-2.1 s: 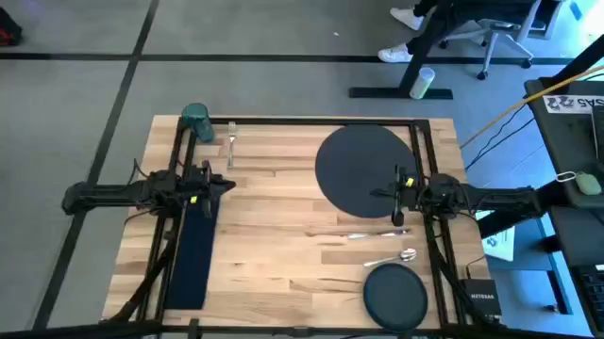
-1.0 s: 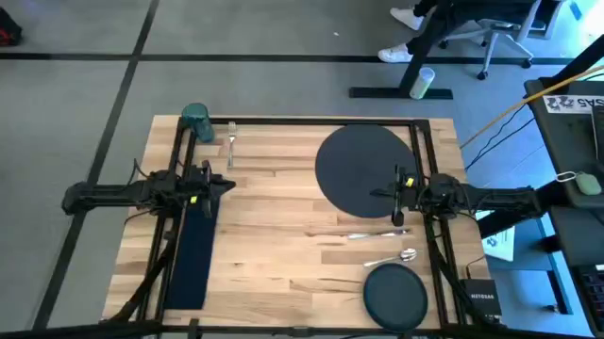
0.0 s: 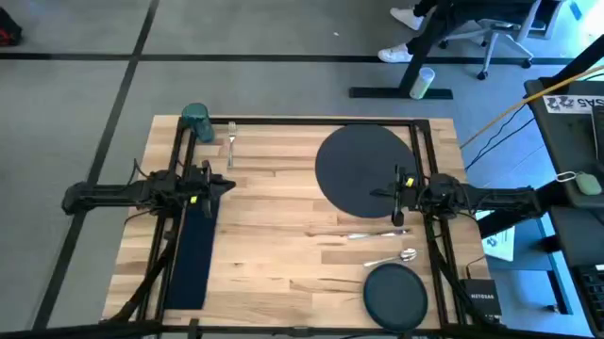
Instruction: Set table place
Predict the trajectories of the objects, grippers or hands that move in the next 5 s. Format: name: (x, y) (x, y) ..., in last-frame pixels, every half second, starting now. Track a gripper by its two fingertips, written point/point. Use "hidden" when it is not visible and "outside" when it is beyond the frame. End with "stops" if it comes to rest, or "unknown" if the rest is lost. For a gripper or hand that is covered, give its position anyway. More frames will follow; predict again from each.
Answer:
dark blue cloth napkin: (194, 240) (194, 240) (194, 240) (194, 240) (194, 240) (194, 240) (195, 240) (203, 241) (232, 238) (239, 230) (247, 228)
left gripper: (235, 185)/(235, 183) (235, 185)/(235, 183) (234, 182)/(234, 180) (228, 187)/(228, 184) (215, 203)/(216, 198) (204, 221)/(206, 215) (201, 241)/(205, 236) (210, 246)/(213, 242) (231, 241)/(234, 237) (237, 232)/(239, 228) (250, 214)/(251, 210)

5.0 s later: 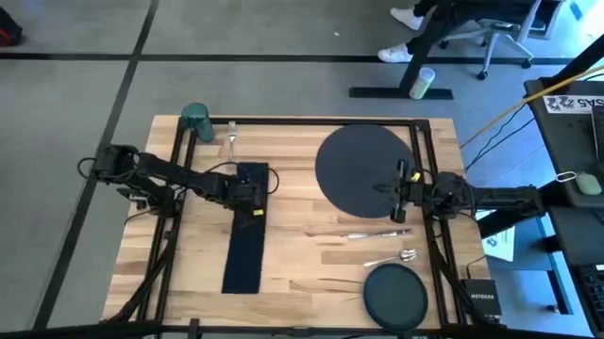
dark blue cloth napkin: (247, 228) (252, 228) (257, 229) (265, 229) (277, 223) stops
left gripper: (250, 214)/(251, 210) (247, 231)/(249, 227) (245, 248)/(246, 245) (260, 256)/(261, 252) (270, 239)/(272, 235) (267, 202)/(269, 196) (264, 175)/(268, 165) (262, 166)/(269, 154) (263, 163)/(270, 151) (266, 162)/(272, 150) (268, 161)/(273, 152)

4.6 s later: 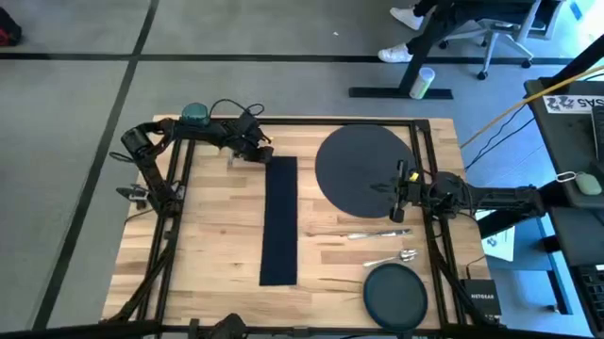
left gripper: (267, 162)/(273, 150) (269, 161)/(273, 152) (270, 161)/(273, 155) (271, 160)/(273, 157) (269, 160)/(271, 157) (266, 160)/(269, 157) (263, 160)/(267, 156) (259, 163)/(264, 155) (259, 163)/(263, 156) stops
right gripper: (370, 186)/(370, 187) (370, 186)/(370, 187) (370, 186)/(370, 187) (370, 185)/(370, 187) (370, 184)/(370, 187) (371, 183)/(371, 186) (371, 183)/(371, 186) (371, 183)/(371, 186) (368, 176)/(368, 180) (359, 166)/(358, 170) (345, 161)/(345, 165)

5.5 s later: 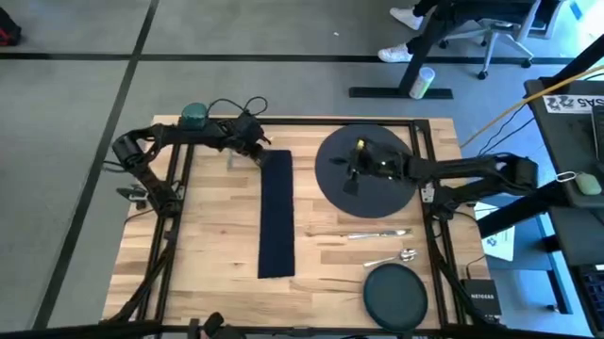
dark blue cloth napkin: (277, 215) (277, 215) (277, 215) (277, 215) (277, 215) (278, 217) (279, 232) (279, 243) (279, 245) stops
left gripper: (263, 165)/(266, 158) (264, 166)/(267, 160) (264, 167)/(267, 162) (264, 169)/(267, 164) (264, 171)/(267, 167) (265, 174)/(268, 170) (270, 186)/(272, 183) (271, 194)/(273, 190) (269, 194)/(270, 190) stops
right gripper: (329, 159)/(329, 162) (314, 158)/(313, 163) (300, 158)/(299, 164) (297, 160)/(294, 167) (291, 157)/(290, 165) (289, 159)/(289, 165) (293, 169)/(293, 174) (295, 176)/(295, 182) stops

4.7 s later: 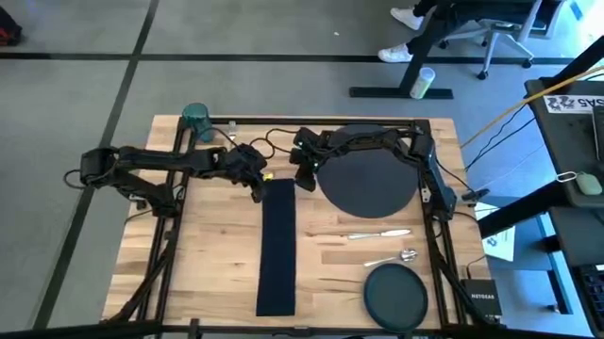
dark blue cloth napkin: (277, 248) (277, 247) (277, 246) (277, 243) (277, 237) (277, 240) (276, 246) (275, 257) (275, 260) stops
left gripper: (265, 194)/(267, 190) (265, 193)/(267, 189) (265, 193)/(267, 189) (264, 188)/(265, 184) (254, 169)/(255, 164) (240, 166)/(240, 162) (236, 168)/(236, 166) (242, 177)/(242, 174) (243, 183)/(243, 180) (243, 186)/(243, 184) (243, 189)/(243, 186)
right gripper: (293, 176)/(293, 183) (289, 177)/(290, 183) (287, 179)/(288, 182) (285, 176)/(286, 179) (281, 171)/(282, 174) (274, 184)/(275, 187) (264, 206)/(265, 209) (253, 239)/(254, 242) (255, 264)/(256, 266) (261, 281)/(262, 283) (269, 285)/(270, 289)

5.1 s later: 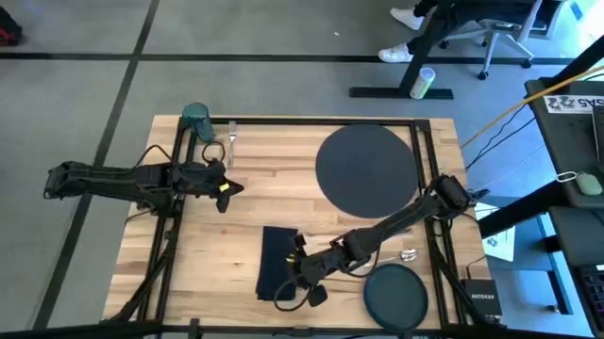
left gripper: (243, 189)/(243, 186) (247, 206)/(247, 203) (254, 218)/(254, 215) (253, 220)/(253, 218) (251, 222)/(252, 219) (233, 211)/(233, 208) (236, 216)/(236, 213) (240, 221)/(240, 218) (247, 241)/(247, 239) (253, 262)/(255, 259) (259, 267)/(261, 265)
right gripper: (270, 286)/(272, 290) (279, 270)/(283, 279) (284, 259)/(289, 269) (295, 254)/(299, 261) (296, 244)/(297, 247) (317, 218)/(318, 221) (315, 211)/(315, 214) (312, 204)/(312, 207) (303, 216)/(304, 219) (293, 227)/(295, 231) (289, 228)/(292, 232)

